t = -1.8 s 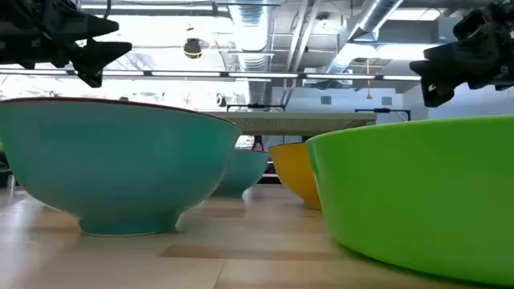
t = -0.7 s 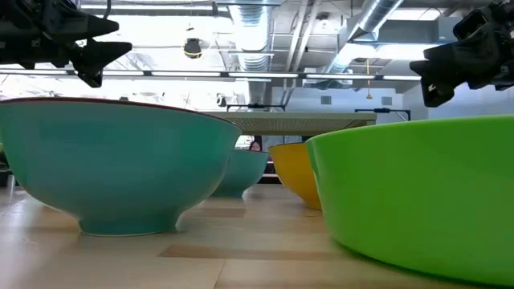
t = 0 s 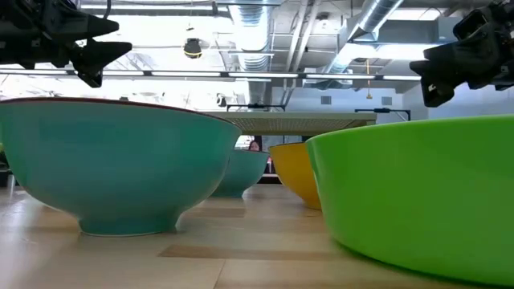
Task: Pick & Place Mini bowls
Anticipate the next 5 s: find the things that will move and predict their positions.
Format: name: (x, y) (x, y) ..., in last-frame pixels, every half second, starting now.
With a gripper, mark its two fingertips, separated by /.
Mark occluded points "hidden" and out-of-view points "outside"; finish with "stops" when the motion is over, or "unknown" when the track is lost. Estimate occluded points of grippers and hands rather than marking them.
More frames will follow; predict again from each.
robot's left gripper: (131, 47)/(118, 29) (130, 47)/(118, 29) (130, 47)/(118, 29) (131, 47)/(118, 29) (131, 47)/(118, 29) (130, 47)/(118, 29) (131, 46)/(118, 29) (130, 34)/(117, 19) (133, 29)/(121, 9) (155, 37)/(150, 27) (131, 121)/(129, 119)
robot's right gripper: (423, 56)/(412, 66) (423, 56)/(412, 66) (423, 56)/(412, 66) (423, 56)/(412, 66) (423, 56)/(412, 66) (423, 56)/(412, 66) (423, 52)/(411, 63) (424, 39)/(412, 50) (418, 29)/(407, 41) (392, 33)/(383, 46) (379, 42)/(371, 55)

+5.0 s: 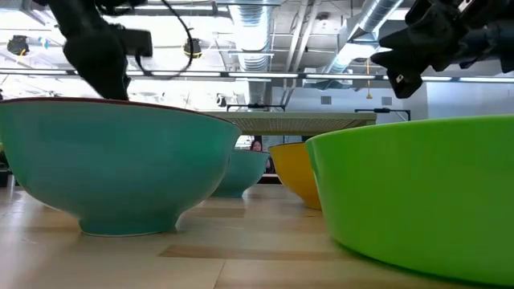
small yellow bowl: hidden hidden hidden hidden (184, 44) (231, 74) (229, 98) stops
robot's left gripper: (131, 121)/(129, 119) (101, 161)/(98, 161) (90, 173)/(89, 172) (125, 126)/(125, 126) (193, 44)/(193, 43) (218, 84)/(219, 83) (212, 107)/(213, 107) (212, 107)/(214, 106) (210, 108)/(215, 105) (208, 108)/(217, 102) (202, 53)/(208, 43)
robot's right gripper: (379, 42)/(371, 55) (373, 59)/(366, 71) (370, 56)/(363, 68) (368, 48)/(361, 60) (366, 47)/(359, 60) (355, 38)/(350, 50) (358, 35)/(352, 48) (362, 30)/(355, 44) stops

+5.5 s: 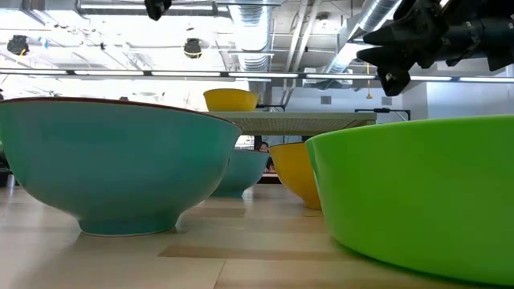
small teal bowl: (227, 173) (227, 173) (227, 173) (227, 173) (227, 173) (227, 173) (229, 172) (240, 162) (265, 105) (291, 47) (293, 89)
yellow bowl with dark rim: (324, 175) (324, 175) (324, 175) (324, 175) (324, 175) (324, 175) (334, 175) (341, 175) stops
robot's left gripper: outside (173, 20)/(163, 5) (175, 46)/(168, 34) (176, 45)/(168, 33) (175, 45)/(168, 33) (177, 42)/(170, 29) (177, 41)/(170, 29) (177, 41)/(170, 29) (177, 43)/(169, 31) (178, 40)/(171, 28) (179, 38)/(172, 26)
robot's right gripper: (363, 38)/(357, 51) (358, 61)/(353, 74) (330, 82)/(326, 95) (319, 121)/(318, 130) (274, 114)/(270, 121) (238, 149)/(232, 150) (245, 170)/(239, 169) (240, 170)/(239, 170) (268, 88)/(268, 88) (285, 46)/(285, 46) (290, 101)/(290, 101)

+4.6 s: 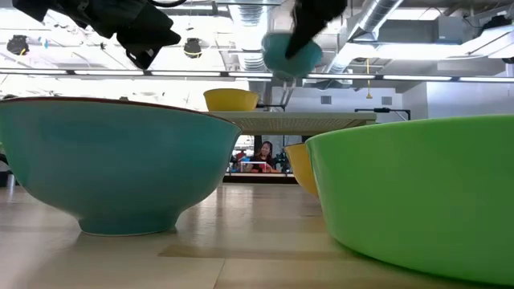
small teal bowl: (292, 56) (293, 97) stops
robot's left gripper: (179, 40)/(171, 27) (181, 40)/(174, 28) (187, 47)/(183, 38) (187, 47)/(183, 38) (187, 47)/(183, 38) (187, 47)/(183, 38) (187, 47)/(183, 38) (187, 47)/(183, 38) (190, 39)/(186, 30) (191, 37)/(187, 27) (194, 36)/(190, 26)
robot's right gripper: (287, 58)/(287, 58) (290, 102)/(289, 102) (289, 105)/(289, 105) (290, 106)/(289, 106) (293, 102)/(292, 102) (296, 95)/(295, 95) (302, 48)/(301, 49) outside (464, 63)/(462, 65) (463, 119)/(459, 119) (480, 100)/(476, 100)

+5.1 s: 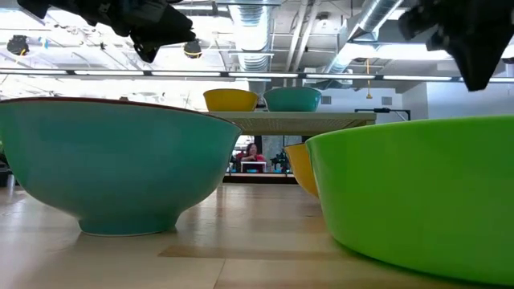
small green bowl: hidden hidden hidden hidden hidden (390, 63) (365, 78) (359, 92) (351, 101) (346, 102) (342, 103)
robot's right gripper: (480, 90)/(475, 91) outside/(504, 101) outside outside/(498, 175) (500, 133)/(499, 133) (409, 54)/(409, 54) (377, 70)/(377, 70) (367, 83)/(367, 83) (361, 105)/(360, 105) (355, 101)/(353, 101) (347, 101)/(346, 101)

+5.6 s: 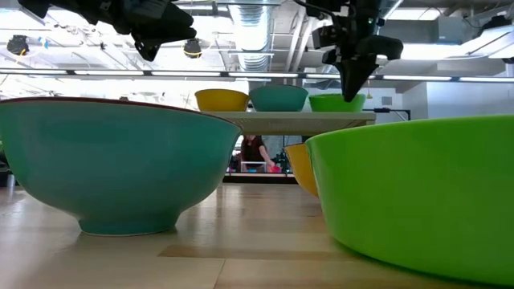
robot's left gripper: (195, 33)/(192, 23) (195, 33)/(192, 23) (195, 33)/(192, 23) (185, 6)/outside (199, 6)/outside (251, 40)/(251, 21) (243, 101)/(246, 85) (179, 116)/(169, 99) (155, 144)/(146, 131) (146, 146)/(138, 131) (141, 144)/(135, 128)
robot's right gripper: (346, 102)/(345, 101) (349, 96)/(344, 95) (356, 36)/(351, 38) outside/(425, 1) (459, 69)/(444, 77) (453, 81)/(438, 88) (418, 103)/(410, 107) (410, 102)/(404, 105) (404, 98)/(398, 101) (398, 92)/(392, 97) (398, 92)/(392, 97)

